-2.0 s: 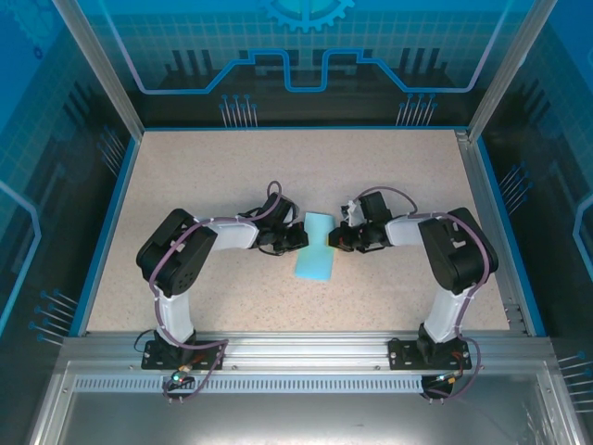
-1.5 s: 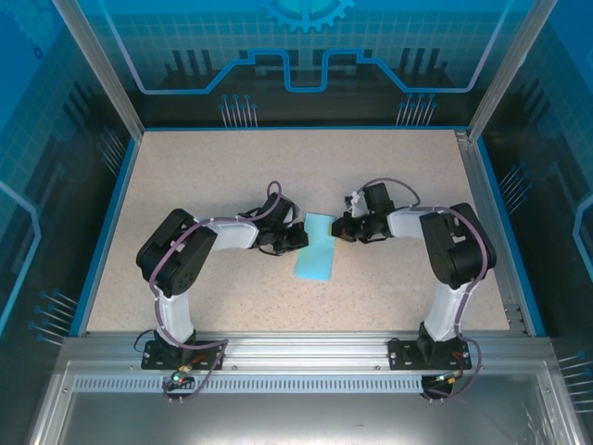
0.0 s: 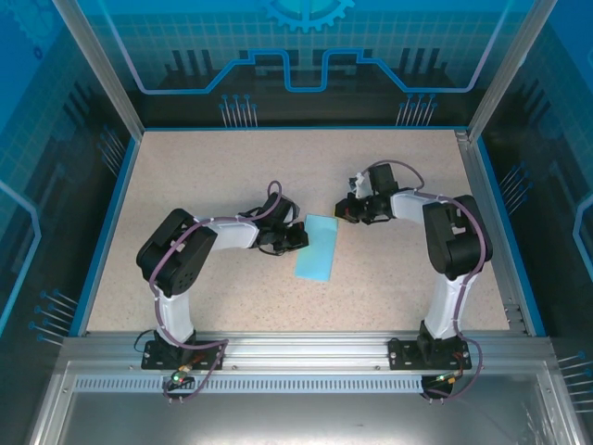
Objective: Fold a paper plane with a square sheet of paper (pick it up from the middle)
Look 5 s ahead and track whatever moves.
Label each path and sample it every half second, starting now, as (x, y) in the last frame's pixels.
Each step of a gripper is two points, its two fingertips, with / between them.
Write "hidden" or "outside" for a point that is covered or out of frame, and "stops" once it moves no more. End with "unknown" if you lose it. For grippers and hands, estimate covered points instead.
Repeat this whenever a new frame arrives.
robot's left gripper: (306, 245)/(306, 245) (306, 245)/(306, 245) (306, 245)/(306, 245) (306, 245)/(306, 245) (306, 245)/(306, 245) (306, 245)/(306, 244) (306, 245)/(306, 244) (304, 246)/(305, 246) (294, 239)/(303, 235) (292, 243)/(302, 236) (293, 245)/(303, 238)
robot's right gripper: (333, 215)/(333, 215) (334, 222)/(334, 222) (332, 220)/(332, 220) (334, 217)/(334, 217) (325, 249)/(325, 249) (326, 270)/(326, 270) (322, 271)/(323, 271) (325, 279)/(327, 279) (326, 247)/(336, 249) (322, 246)/(331, 249) (321, 248)/(330, 251)

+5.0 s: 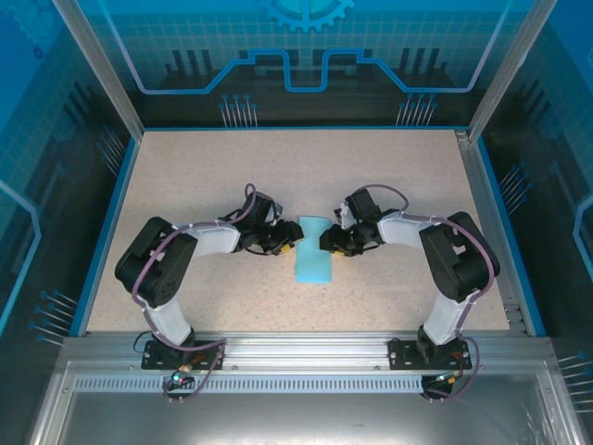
robot's left gripper: (293, 245)/(303, 238) (294, 249)/(304, 242) (295, 267)/(305, 259) (298, 267)/(307, 260) (298, 260)/(307, 252) (300, 251)/(306, 244) (305, 246)/(308, 243) (307, 243)/(309, 241) (307, 243)/(309, 241) (307, 244)/(309, 241) (291, 243)/(303, 233)
robot's right gripper: (321, 248)/(330, 251) (321, 248)/(330, 251) (321, 248)/(331, 251) (321, 248)/(330, 251) (321, 248)/(330, 251) (321, 247)/(330, 250) (324, 240)/(334, 242) (306, 274)/(321, 266) (299, 276)/(313, 265) (308, 270)/(311, 268) (323, 262)/(323, 261)

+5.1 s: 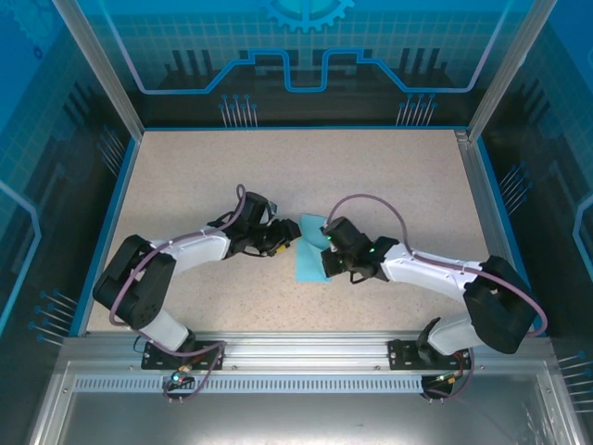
light blue paper: (314, 248) (314, 248) (314, 247) (302, 243) (296, 241) stops
robot's left gripper: (289, 245)/(300, 237) (304, 269)/(309, 267) (302, 269)/(305, 268) (287, 262)/(290, 261) stops
robot's right gripper: (327, 259)/(328, 259) (327, 258)/(327, 258) (321, 259)/(323, 259) (303, 251)/(304, 251) (301, 249)/(302, 249) (308, 249)/(309, 248) stops

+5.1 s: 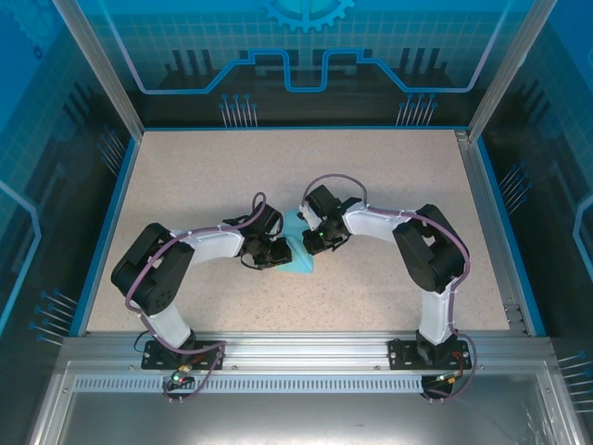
robot's left gripper: (284, 262)/(288, 261) (284, 260)/(289, 259) (290, 241)/(290, 240) (297, 241)/(298, 241) (297, 247)/(297, 247) stops
robot's right gripper: (309, 249)/(311, 248) (309, 249)/(311, 248) (309, 249)/(311, 248) (309, 249)/(310, 248) (309, 249)/(310, 248) (308, 241)/(319, 238) (301, 249)/(301, 249) (296, 262)/(296, 262) (298, 261)/(298, 261) stops

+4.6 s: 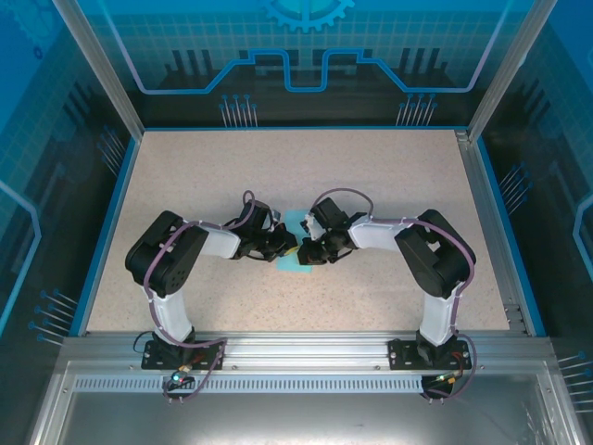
robot's right gripper: (300, 263)/(301, 263) (302, 264)/(303, 264) (304, 266)/(305, 266) (308, 271)/(309, 271) (308, 264)/(310, 264) (303, 263)/(304, 263) (306, 267)/(308, 267) (309, 270)/(311, 270) (314, 275)/(317, 275) (302, 260)/(304, 260) (304, 263)/(305, 263)

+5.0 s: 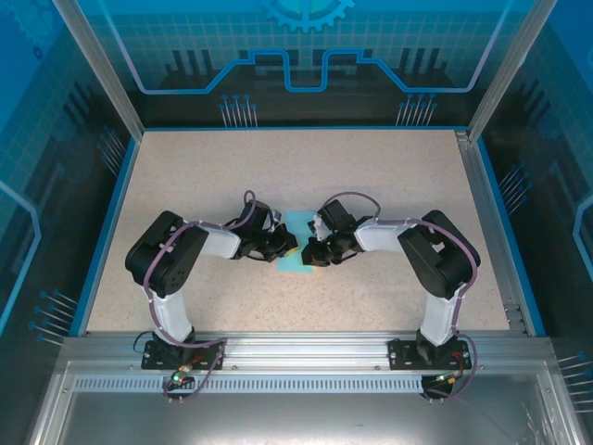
robot's left gripper: (297, 247)/(297, 247) (293, 245)/(294, 244) (283, 236)/(283, 236) (277, 232)/(277, 232) (292, 238)/(292, 237) stops
robot's right gripper: (304, 263)/(305, 263) (304, 263)/(305, 264) (304, 263)/(305, 263) (304, 263)/(305, 263) (304, 263)/(306, 263) (302, 260)/(305, 260) (294, 253)/(297, 253) (296, 255)/(299, 255) (300, 260)/(303, 260) (304, 265)/(306, 266) (307, 270)/(310, 270)

